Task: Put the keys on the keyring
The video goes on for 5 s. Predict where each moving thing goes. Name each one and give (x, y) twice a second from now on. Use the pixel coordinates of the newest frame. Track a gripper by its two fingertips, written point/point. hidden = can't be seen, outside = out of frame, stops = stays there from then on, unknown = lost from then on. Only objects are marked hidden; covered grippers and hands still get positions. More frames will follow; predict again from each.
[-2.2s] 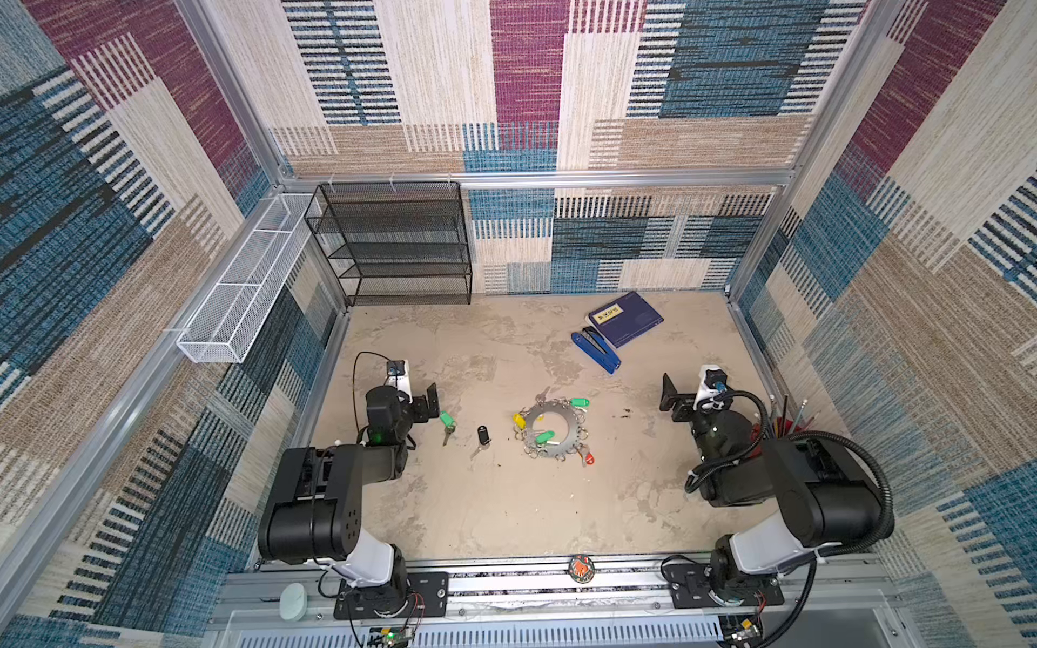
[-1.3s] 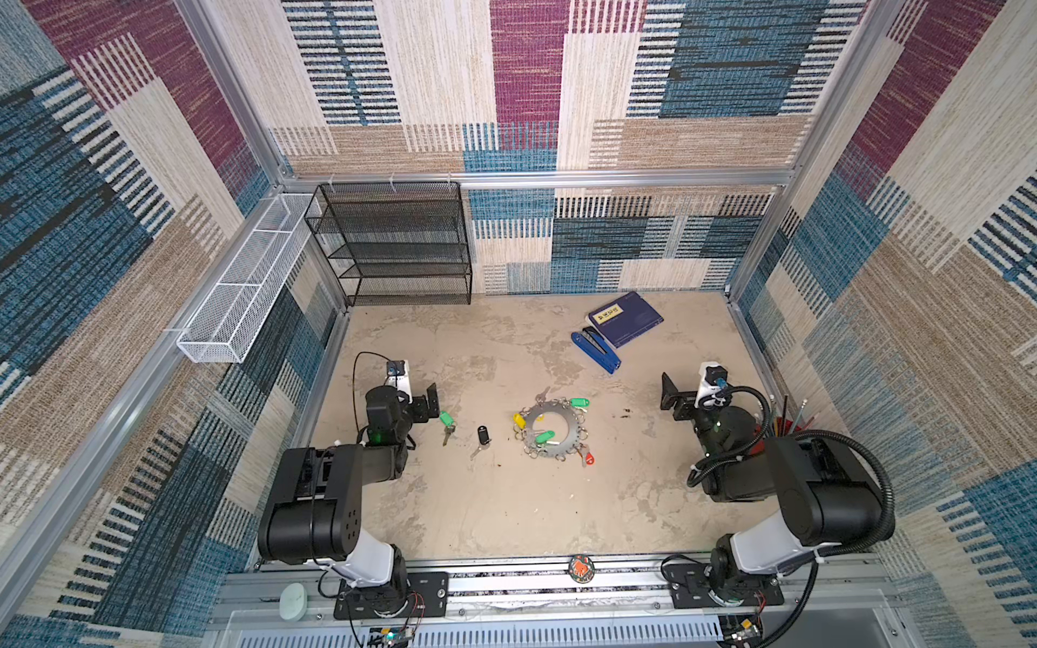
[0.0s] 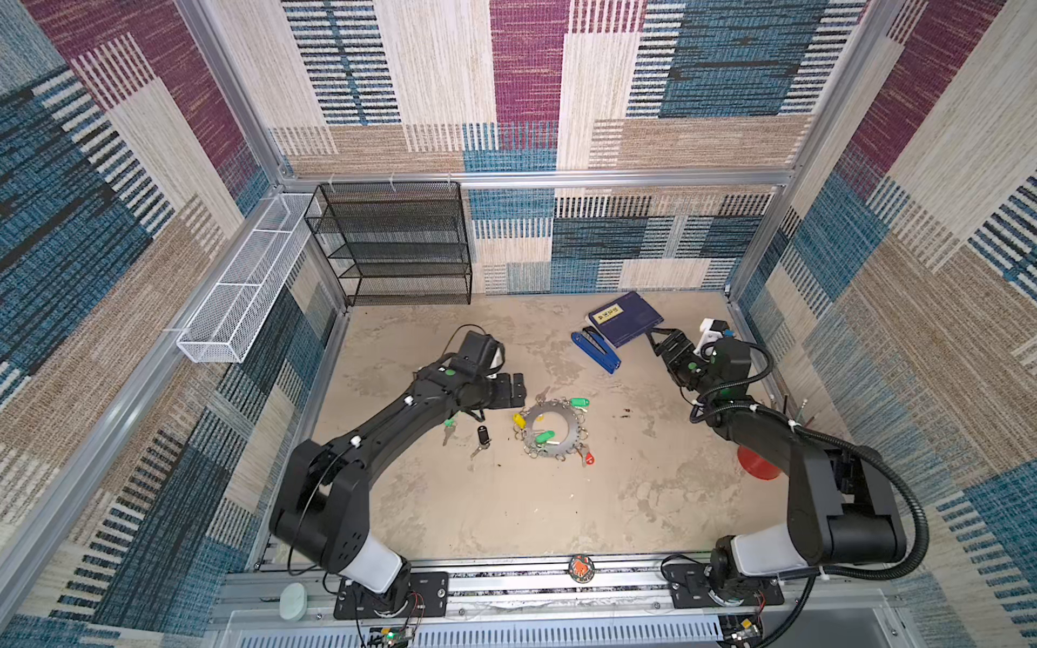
left gripper: (520, 376)/(523, 402) (574, 408)/(569, 423) (587, 410)/(578, 421) (587, 410)/(577, 421) (588, 410)/(577, 422) (588, 412)/(577, 423) (588, 416)/(579, 425) (589, 414)/(581, 424) (590, 420)/(583, 429) (586, 422)/(579, 428) (582, 417)/(577, 420)
right gripper: (648, 330)/(658, 353) (627, 374)/(638, 394) (624, 397)/(637, 416) (625, 400)/(638, 420) (625, 402)/(638, 422) (625, 404)/(638, 423) (625, 407)/(638, 426) (624, 409)/(638, 428) (624, 410)/(638, 430) (623, 407)/(638, 427) (617, 383)/(638, 408)

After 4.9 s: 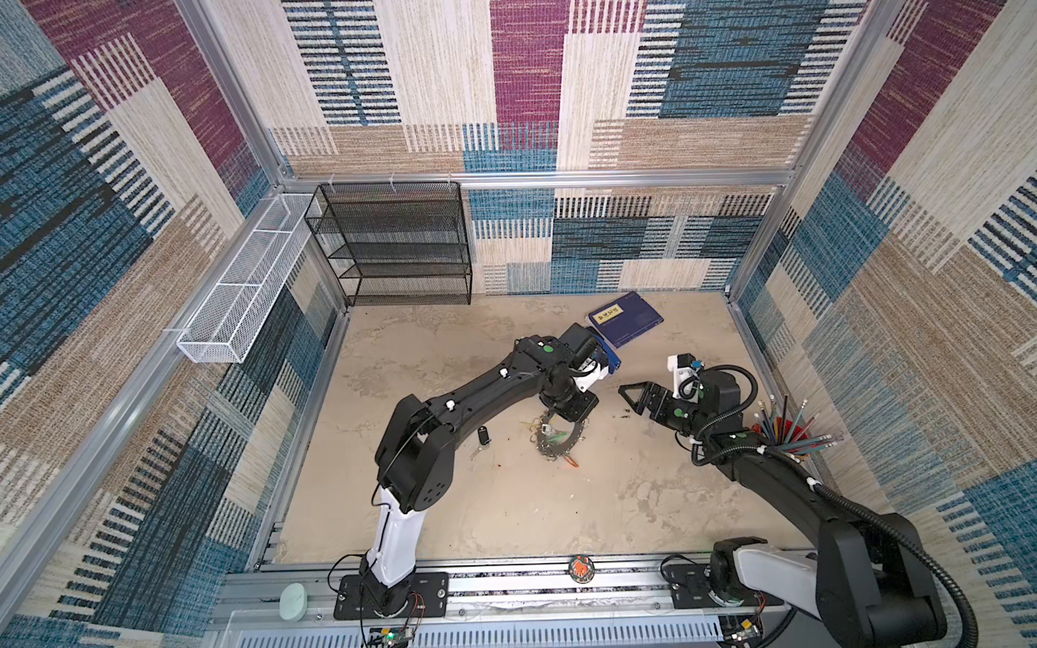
large metal keyring with tagged keys: (559, 431) (584, 426) (594, 408) (586, 396) (583, 397) (583, 400) (580, 399) (567, 399) (574, 398) (565, 404) (570, 413)
left gripper: (582, 418)/(577, 421) (585, 397)/(581, 401) (590, 366)/(588, 371) (586, 354)/(585, 359) (585, 355)/(584, 359) (585, 356)/(585, 361) (583, 356)/(583, 361) (577, 360)/(577, 364) (564, 359)/(564, 364) (558, 366)/(558, 371) (568, 378)/(568, 383)
right gripper: (619, 389)/(637, 411) (608, 372)/(625, 394) (596, 363)/(602, 375) (594, 360)/(597, 368) (593, 357)/(595, 364) (591, 353)/(593, 360) (585, 356)/(587, 363) (580, 356)/(580, 361) (578, 358)/(578, 363) (576, 365)/(576, 370) (578, 371)/(578, 376)

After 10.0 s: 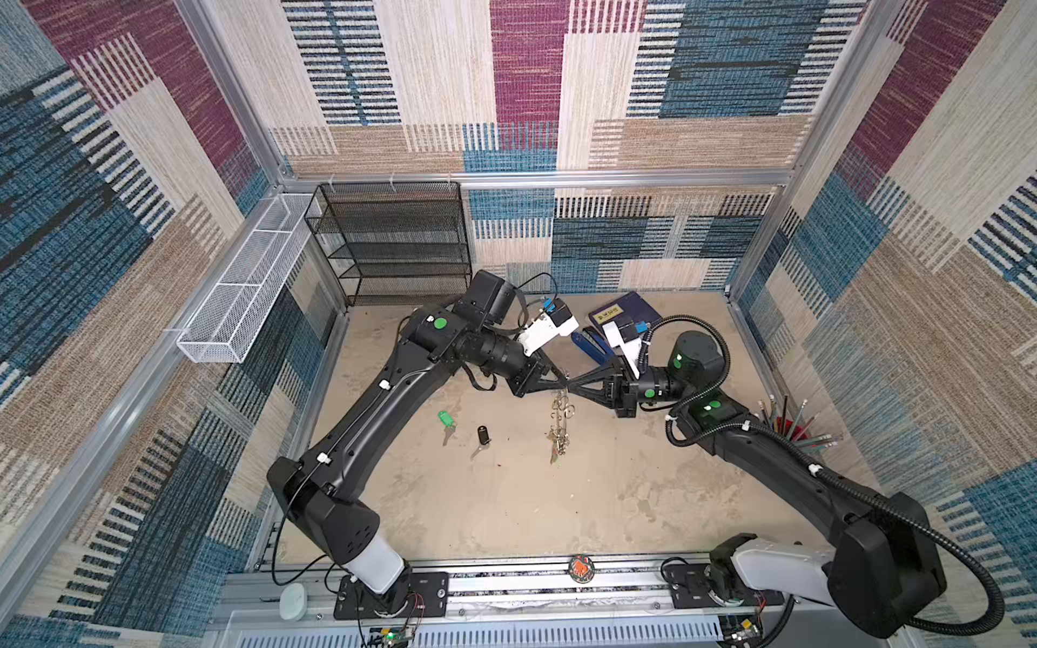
large metal keyring with tagged keys: (561, 423) (559, 431) (564, 423) (567, 419) (572, 403) (569, 407) (557, 415) (556, 422) (553, 426) (558, 424) (562, 422)

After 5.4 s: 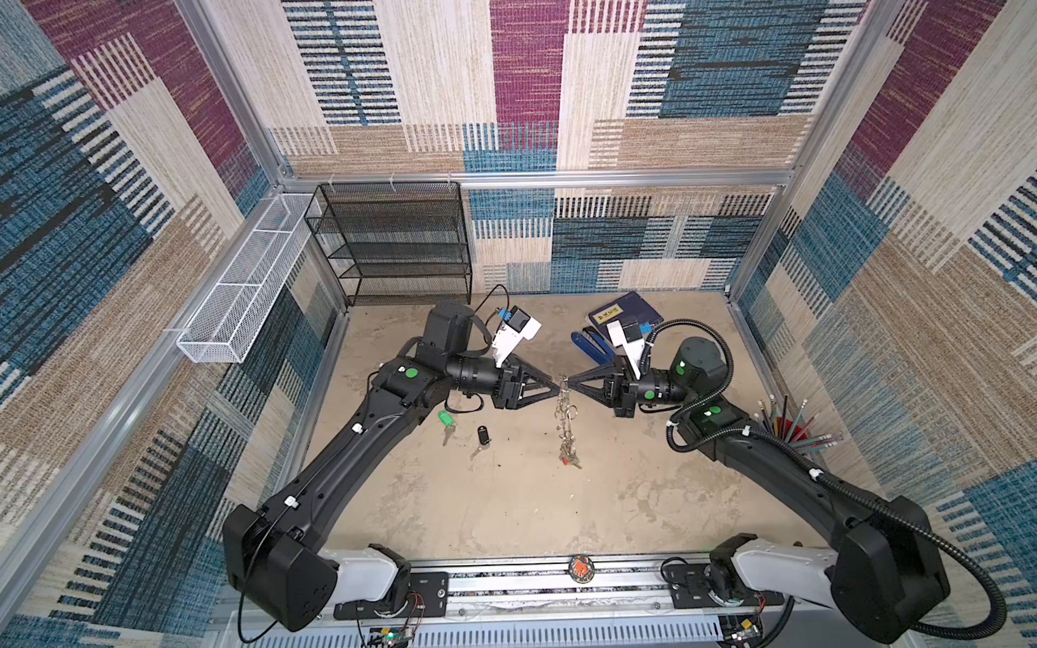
right gripper: (567, 379)/(567, 384) (571, 376)/(571, 383) (574, 372)/(574, 383) (576, 368)/(576, 379) (568, 370)/(568, 377) (559, 372)/(559, 379) (554, 374)/(554, 381) (556, 376)/(556, 381) (559, 377)/(559, 382) (575, 374)/(575, 384) (587, 370)/(589, 383)

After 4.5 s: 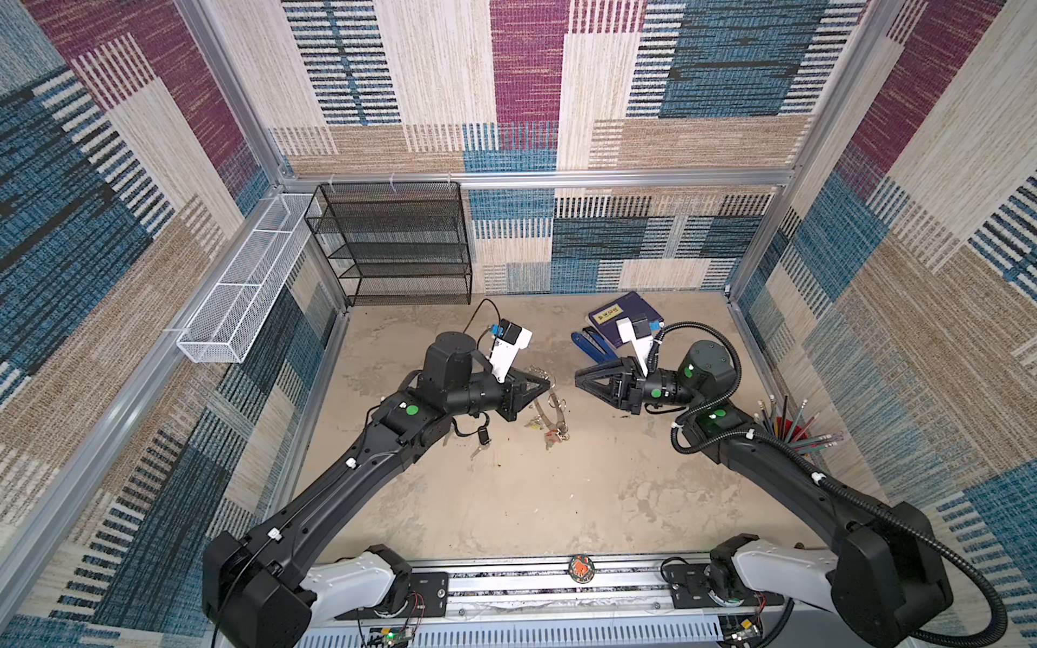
large metal keyring with tagged keys: (549, 408) (563, 410) (571, 416) (542, 403) (502, 391) (458, 409) (445, 414) (432, 420) (439, 422) (476, 419) (522, 420)
black-headed key: (481, 439) (481, 439) (481, 439) (481, 439) (481, 439) (481, 439) (478, 440) (476, 442) (487, 439) (519, 432) (561, 415)
left gripper: (551, 382)/(549, 387) (560, 377)/(560, 382) (566, 377)/(566, 382) (531, 364)/(531, 369) (483, 356)/(483, 362) (437, 382)/(437, 390) (427, 389)/(429, 396) (417, 396)/(420, 403) (424, 399)/(426, 405) (455, 396)/(456, 402) (497, 394)/(497, 399)
right gripper: (575, 374)/(575, 384) (587, 370)/(589, 383) (585, 372)/(586, 384) (578, 373)/(579, 381) (562, 385)/(562, 389) (514, 435)/(514, 438) (500, 436)/(501, 441) (485, 438)/(488, 444) (489, 436)/(492, 442) (520, 428)/(522, 433) (559, 408)/(559, 413)

